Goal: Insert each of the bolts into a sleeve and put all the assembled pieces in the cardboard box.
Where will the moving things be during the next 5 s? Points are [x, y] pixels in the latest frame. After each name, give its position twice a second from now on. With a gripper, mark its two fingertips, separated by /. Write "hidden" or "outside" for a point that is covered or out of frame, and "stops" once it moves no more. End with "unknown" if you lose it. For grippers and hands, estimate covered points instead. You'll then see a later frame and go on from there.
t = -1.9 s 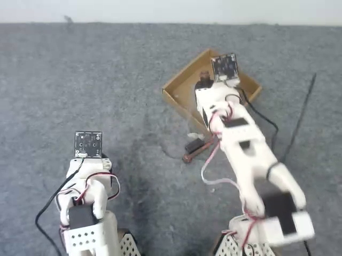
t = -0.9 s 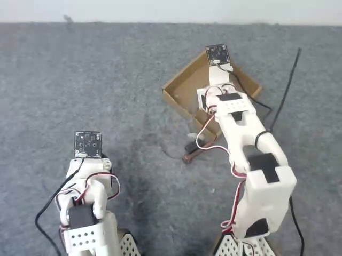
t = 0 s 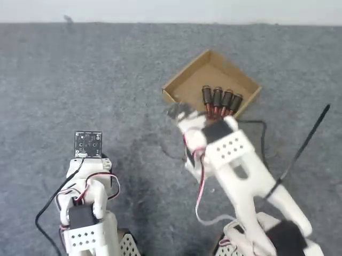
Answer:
cardboard box: [212, 92] [212, 92] [212, 92] [212, 92] [212, 92] [212, 92] [212, 92] [212, 92] [220, 91] stops
copper bolt in black sleeve: [207, 100] [207, 100] [207, 100] [207, 100] [207, 100] [207, 100] [207, 100] [207, 100] hidden hidden [220, 98]
copper bolt in black sleeve: [217, 101] [217, 101] [217, 101] [217, 101] [217, 101] [217, 101] [217, 101] [217, 101] hidden hidden [229, 97]
copper bolt in black sleeve: [226, 103] [226, 103] [226, 103] [226, 103] [226, 103] [226, 103] [226, 103] [226, 103] [235, 97] stops
copper bolt in black sleeve: [234, 107] [234, 107] [234, 107] [234, 107] [234, 107] [234, 107] [234, 107] [234, 106] [247, 99] [250, 98] [250, 98]
left gripper: [96, 153]/[101, 153] [96, 153]/[101, 153] [96, 153]/[101, 153] [96, 153]/[101, 153] [96, 153]/[101, 153] [96, 153]/[101, 153] [96, 153]/[101, 153] [96, 152]/[101, 152] [96, 151]/[101, 151] [104, 141]/[108, 141] [109, 132]/[115, 132]
right gripper: [196, 162]/[206, 149] [204, 188]/[206, 171] [202, 182]/[203, 165] [202, 167]/[201, 150] [200, 156]/[197, 140] [199, 153]/[194, 138] [198, 150]/[193, 139] [195, 143]/[196, 133] [219, 133]/[228, 128] [244, 144]/[255, 142] [258, 153]/[269, 153]

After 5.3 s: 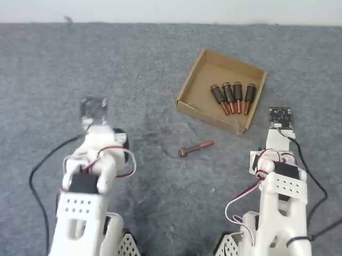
copper bolt: [196, 149] [195, 150] [193, 152] [192, 154] [168, 160] [157, 165] [157, 166] [157, 166] [157, 166] [157, 166] [157, 162]
left gripper: [108, 129]/[118, 129] [134, 134]/[140, 139] [159, 140]/[163, 148] [185, 146]/[186, 158] [160, 153]/[160, 162] [146, 148]/[149, 159] [143, 155]/[157, 168] [138, 159]/[156, 165] [134, 160]/[153, 165] [132, 161]/[151, 166] [136, 161]/[153, 165]
right gripper: [258, 153]/[269, 153] [256, 152]/[267, 152] [255, 151]/[266, 151] [253, 150]/[265, 149] [253, 150]/[265, 149] [253, 150]/[265, 149] [253, 150]/[264, 150] [253, 150]/[264, 150] [252, 150]/[263, 150] stops

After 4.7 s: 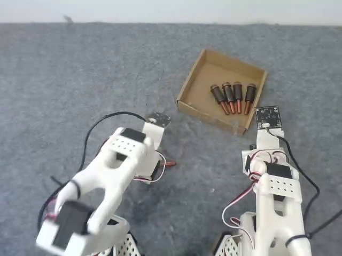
copper bolt in black sleeve: [250, 98] [250, 98] [250, 98] [250, 98] [250, 98] [250, 98] [250, 98] [250, 98] [250, 98] [248, 97] [243, 96]
copper bolt: [157, 166] [157, 159] [157, 158] [157, 157] [158, 155] [160, 151] [159, 151] [159, 153] [152, 155] [141, 153] [117, 153]
left gripper: [135, 165]/[152, 171] [137, 159]/[154, 161] [139, 156]/[158, 155] [138, 155]/[155, 156] [138, 155]/[154, 155] [143, 153]/[158, 148] [141, 146]/[159, 141] [145, 154]/[160, 147] [144, 151]/[155, 147] [136, 145]/[145, 144] [113, 143]/[123, 140]
right gripper: [250, 150]/[261, 149] [250, 150]/[261, 149] [250, 150]/[261, 149] [250, 150]/[261, 149] [250, 150]/[261, 149] [250, 150]/[261, 149] [250, 150]/[261, 149] [250, 151]/[261, 150] [250, 151]/[261, 150] [241, 149]/[252, 147] [212, 129]/[224, 126]

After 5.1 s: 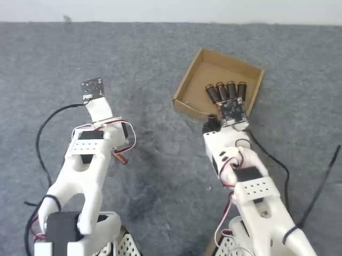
black sleeve: [213, 122] [196, 102] [194, 101] [187, 120] [174, 137] [173, 140] [174, 144] stops
copper bolt: [113, 153] [113, 153] [113, 153] [113, 153] [113, 153] [113, 153] [113, 153] [113, 151] [117, 145] [129, 129] [143, 115]
left gripper: [109, 142]/[118, 139] [109, 142]/[118, 139] [109, 142]/[118, 139] [109, 137]/[120, 133] [108, 130]/[122, 126] [102, 127]/[118, 121] [97, 145]/[113, 137] [100, 148]/[112, 141] [110, 140]/[118, 136] [122, 123]/[131, 120] [137, 108]/[146, 106]
right gripper: [206, 125]/[219, 122] [189, 102]/[202, 99] [188, 101]/[201, 98] [181, 120]/[193, 116] [168, 137]/[179, 132] [167, 141]/[179, 136] [168, 145]/[180, 140] stops

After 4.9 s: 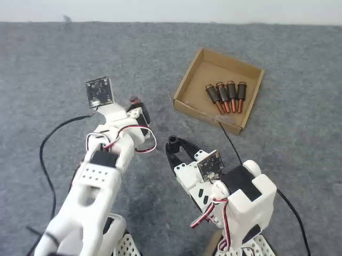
black sleeve: [174, 144] [174, 144] [174, 144] [174, 144] [174, 144] [174, 144] [177, 143] [181, 141] [183, 139] [189, 136] [201, 134]
copper bolt: [138, 114] [163, 119] [165, 117] [168, 122] [170, 131] [170, 141] [176, 141] [182, 141] [183, 138] [189, 136] [201, 134]
left gripper: [131, 107]/[141, 104] [158, 114]/[167, 113] [160, 111]/[170, 111] [163, 116]/[173, 116] [164, 125]/[174, 126] [165, 136]/[175, 137] [161, 135]/[177, 138] [157, 134]/[179, 139] [121, 130]/[132, 132] [98, 135]/[102, 135] [96, 147]/[100, 147]
right gripper: [168, 145]/[180, 140] [168, 145]/[180, 140] [168, 145]/[180, 140] [168, 145]/[180, 140] [168, 145]/[180, 140] [168, 145]/[180, 140] [172, 143]/[184, 138] [175, 141]/[188, 137] [177, 138]/[190, 135] [182, 135]/[195, 132] [194, 134]/[207, 131]

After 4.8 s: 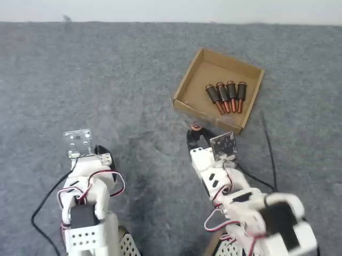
copper bolt in black sleeve: [242, 96] [242, 96] hidden hidden hidden hidden [235, 95] stops
black sleeve: [196, 134] [208, 135] hidden hidden hidden hidden [247, 94] stops
copper bolt: [196, 133] [208, 134] hidden hidden hidden hidden [246, 98] stops
left gripper: [95, 146]/[99, 146] [96, 150]/[101, 150] [97, 152]/[102, 152] [97, 152]/[102, 152] [97, 152]/[102, 152] [97, 152]/[102, 152] [97, 152]/[102, 152] [97, 152]/[102, 152] [97, 152]/[102, 152] [94, 153]/[99, 153] [91, 154]/[96, 154]
right gripper: [189, 132]/[203, 130] [202, 136]/[214, 133] [217, 118]/[228, 115] [232, 86]/[243, 85] [234, 87]/[244, 86] [246, 88]/[258, 89] [259, 89]/[272, 91] [256, 118]/[269, 120] [254, 144]/[266, 145] [249, 157]/[258, 158] [245, 168]/[251, 168]

